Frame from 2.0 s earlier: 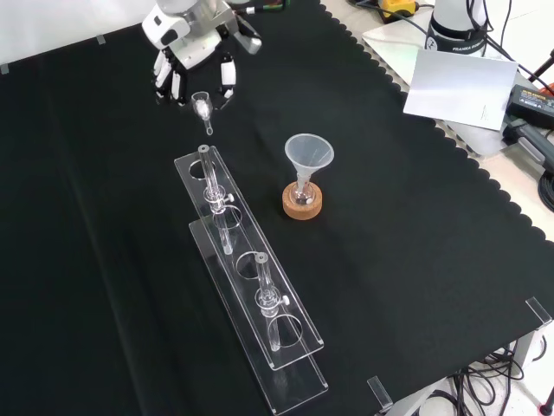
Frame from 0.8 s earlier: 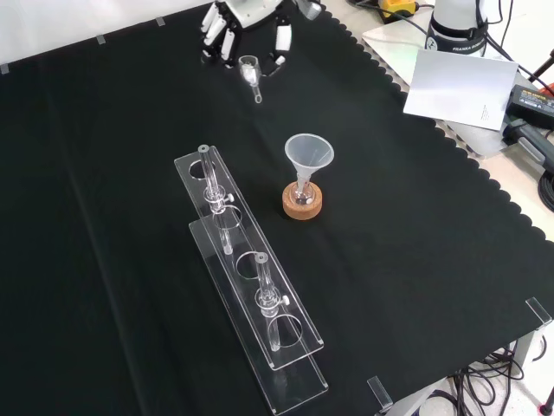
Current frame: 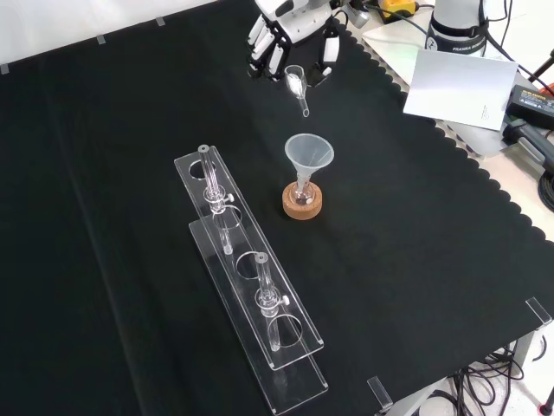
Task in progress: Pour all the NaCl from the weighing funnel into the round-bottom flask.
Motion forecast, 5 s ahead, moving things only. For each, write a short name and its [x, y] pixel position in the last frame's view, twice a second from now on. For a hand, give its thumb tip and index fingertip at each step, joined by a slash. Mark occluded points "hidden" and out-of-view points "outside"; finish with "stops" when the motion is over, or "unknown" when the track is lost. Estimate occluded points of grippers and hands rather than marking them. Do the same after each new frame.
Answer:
glass weighing funnel: [297, 87] [298, 95] [297, 103] [298, 104] [299, 105] [299, 107] [303, 105] [306, 103] [307, 102] [302, 99] [293, 100]
five-fingered robot hand: [310, 83]/[276, 79] [312, 92]/[278, 89] [311, 99]/[277, 98] [311, 100]/[277, 99] [312, 101]/[278, 101] [313, 101]/[278, 102] [316, 100]/[281, 101] [319, 98]/[285, 99] [320, 96]/[286, 97] [315, 92]/[281, 93] [306, 93]/[271, 94]

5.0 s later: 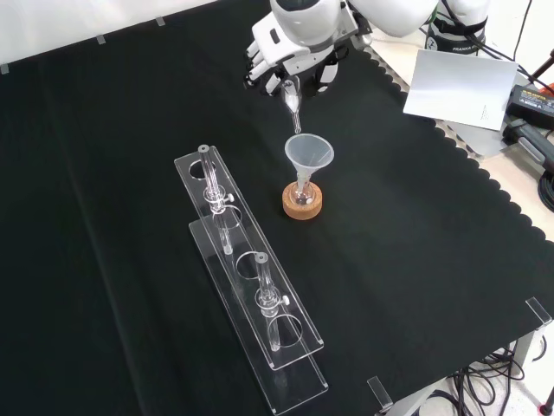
glass weighing funnel: [293, 100] [308, 112] [305, 114] [304, 114] [302, 113] [303, 115] [304, 118] [306, 120] [306, 119] [306, 118] [304, 109]
five-fingered robot hand: [306, 93]/[271, 94] [320, 104]/[286, 107] [318, 105]/[282, 107] [316, 103]/[282, 107] [314, 102]/[280, 107] [315, 104]/[282, 110] [316, 107]/[283, 113] [317, 108]/[286, 116] [318, 107]/[287, 116] [318, 107]/[287, 115] [316, 98]/[282, 102]

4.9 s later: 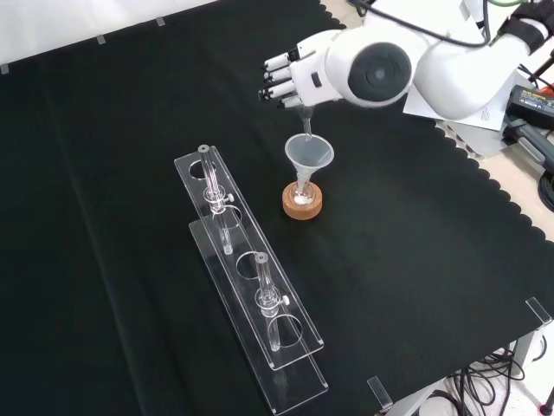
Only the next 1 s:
glass weighing funnel: [305, 111] [302, 100] [293, 85]
five-fingered robot hand: [316, 101]/[282, 105] [315, 90]/[279, 93] [307, 81]/[271, 77]

